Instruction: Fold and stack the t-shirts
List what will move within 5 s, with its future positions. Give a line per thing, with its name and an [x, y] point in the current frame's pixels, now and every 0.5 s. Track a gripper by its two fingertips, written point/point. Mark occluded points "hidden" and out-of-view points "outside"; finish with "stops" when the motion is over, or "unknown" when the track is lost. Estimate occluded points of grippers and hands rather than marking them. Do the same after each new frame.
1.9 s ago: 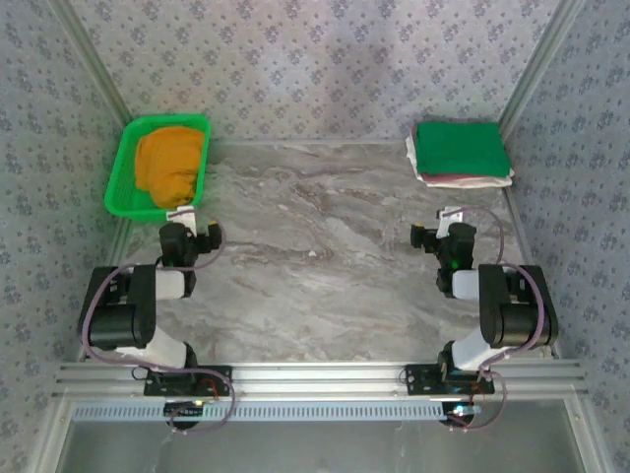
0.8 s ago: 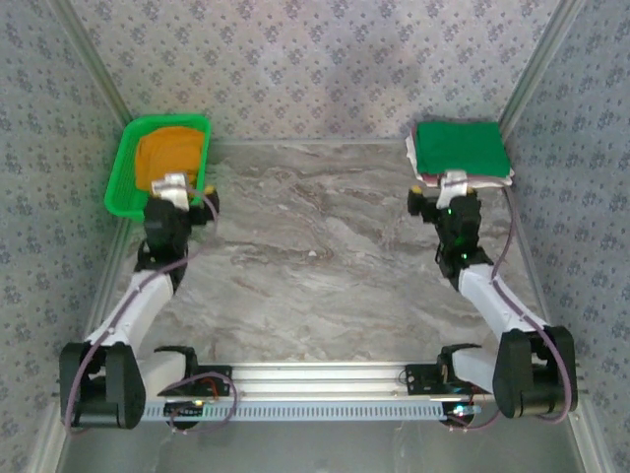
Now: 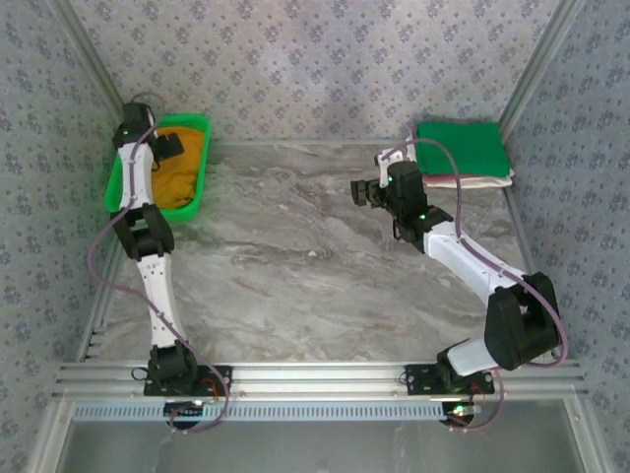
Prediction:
orange t-shirt: [169, 166] [169, 166] [162, 126] [213, 110] [275, 184] [291, 233] [289, 231] [284, 227] [279, 223] [296, 234] [319, 248]
robot's left gripper: [148, 159]/[174, 148] [167, 165]/[175, 162] [156, 129]/[156, 129] [187, 52]/[187, 52] [262, 150]/[282, 149] [238, 192]/[263, 192] [231, 264]/[252, 259] [236, 235]/[236, 235] [214, 179]/[214, 179] [267, 117]/[278, 120] [233, 181]/[262, 180]
robot's right gripper: [359, 181]/[395, 175] [358, 183]/[394, 176] [359, 180]/[395, 173] [370, 162]/[408, 158] [386, 164]/[423, 166] [333, 241]/[359, 230] [325, 291]/[344, 275] [335, 258]/[337, 257] [353, 212]/[355, 211] [404, 183]/[407, 183] [390, 199]/[407, 199]

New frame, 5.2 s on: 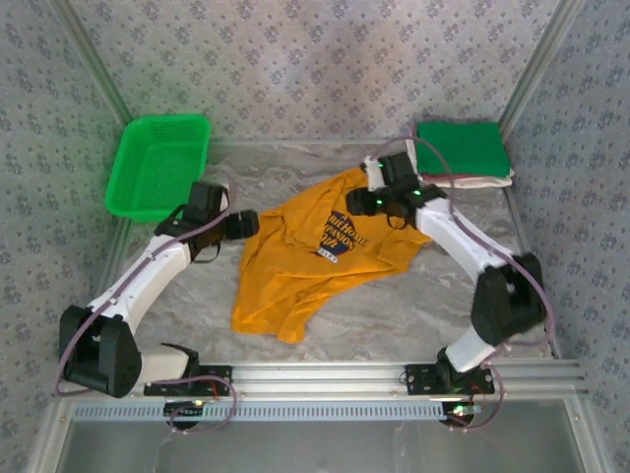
orange t-shirt: [320, 248] [320, 248] [314, 250] [308, 252] [305, 252] [305, 252] [304, 250] [313, 239] [325, 236] [324, 252] [324, 251]
robot's left gripper: [225, 226]/[252, 221] [221, 281]/[241, 273] [241, 272]/[248, 269] [224, 260]/[224, 260] [223, 260]/[223, 260] [223, 260]/[223, 260] [219, 256]/[219, 256] [228, 211]/[228, 211] [235, 200]/[254, 201] [252, 230]/[273, 230] [261, 220]/[279, 220]
robot's right gripper: [349, 203]/[365, 200] [310, 237]/[326, 236] [302, 240]/[312, 240] [316, 215]/[317, 215] [295, 235]/[308, 234] [295, 241]/[299, 240] [318, 213]/[319, 213] [371, 170]/[371, 170] [407, 171]/[408, 171] [413, 215]/[414, 215] [411, 211]/[411, 211]

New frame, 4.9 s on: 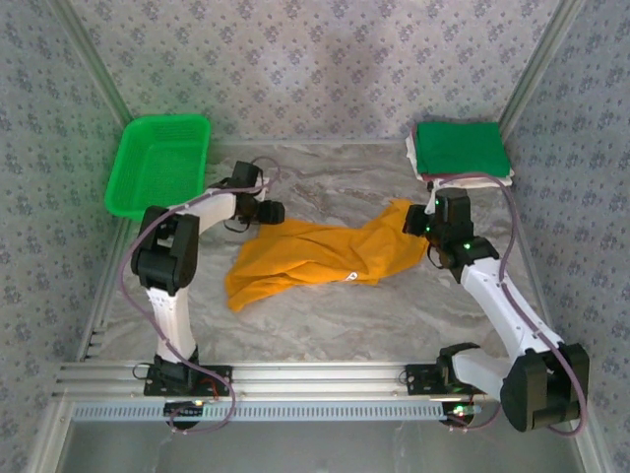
orange t-shirt: [324, 252] [323, 244] [324, 236] [330, 233] [337, 231] [331, 233] [335, 243] stops
robot's left gripper: [260, 217]/[280, 217] [270, 220]/[270, 220] [238, 186]/[238, 186] [196, 194]/[196, 194] [197, 139]/[197, 139] [198, 142]/[216, 141] [219, 192]/[236, 188] [237, 243]/[253, 237] [249, 249]/[255, 247] stops
robot's right gripper: [411, 211]/[412, 211] [411, 204]/[411, 204] [430, 186]/[431, 186] [478, 183]/[479, 183] [456, 101]/[457, 101] [380, 93]/[395, 97] [393, 167]/[409, 172] [405, 215]/[421, 221] [404, 219]/[419, 225] stops

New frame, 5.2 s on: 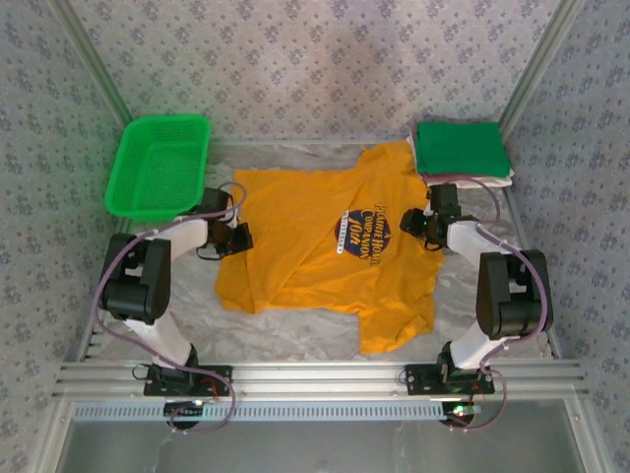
orange t-shirt: [335, 243] [334, 243] [333, 243] [333, 243] [333, 243] [333, 243] [333, 243] [333, 243] [333, 243] [325, 234] [313, 219]
robot's left gripper: [250, 246]/[251, 246] [237, 237]/[237, 237] [217, 207]/[217, 207] [209, 200]/[220, 196] [222, 180]/[238, 177] [234, 181]/[250, 178] [243, 169]/[243, 169] [239, 150]/[239, 150] [271, 185]/[271, 185] [265, 186]/[265, 186] [249, 167]/[253, 165]
robot's right gripper: [406, 223]/[420, 229] [412, 231]/[424, 238] [417, 233]/[427, 239] [422, 232]/[432, 238] [410, 212]/[420, 218] [406, 211]/[417, 216] [414, 202]/[425, 208] [412, 194]/[423, 199] [396, 193]/[397, 193] [386, 182]/[387, 182] [378, 165]/[379, 166]

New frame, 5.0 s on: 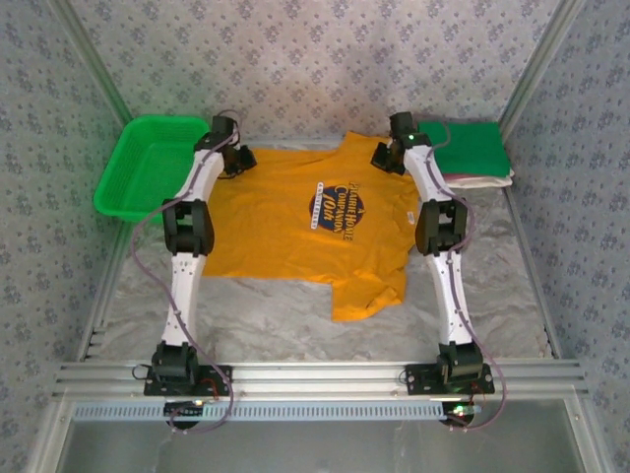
robot's left gripper: [249, 167]/[253, 165] [250, 176]/[259, 172] [251, 226]/[264, 222] [212, 262]/[226, 254] [203, 276]/[216, 266] [200, 279]/[211, 270] [204, 274]/[204, 274] [204, 272]/[204, 272] [206, 273]/[206, 273] stops
robot's right gripper: [378, 165]/[379, 166] [396, 161]/[400, 163] [397, 209]/[399, 209] [408, 195]/[410, 196] [408, 186]/[414, 188] [393, 195]/[405, 198] [393, 256]/[407, 259] [394, 293]/[405, 296] [394, 292]/[395, 293] [406, 294]/[408, 295] [406, 298]/[411, 299]

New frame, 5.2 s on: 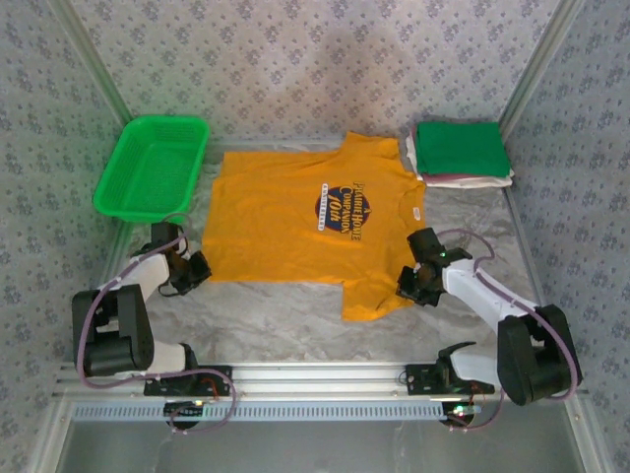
orange t-shirt: [321, 221] [321, 221] [321, 221] [321, 221] [322, 221] [323, 222] [323, 221] [324, 220] [323, 216] [320, 210] [318, 204]
robot's left gripper: [207, 276]/[207, 276] [208, 277]/[208, 277] [208, 277]/[208, 277] [208, 277]/[208, 277] [208, 277]/[208, 277] [209, 276]/[209, 276] [211, 274]/[211, 274] [212, 280]/[212, 280] [207, 254]/[207, 254] [209, 240]/[209, 240] [209, 225]/[210, 224]
robot's right gripper: [402, 294]/[409, 298] [401, 295]/[402, 295] [399, 296]/[403, 298] [404, 298]/[405, 298] [412, 306]/[412, 306] [418, 310]/[419, 310] [425, 286]/[425, 287] [433, 287]/[434, 287] [431, 239]/[432, 240] [427, 222]/[428, 223] [422, 195]/[423, 195]

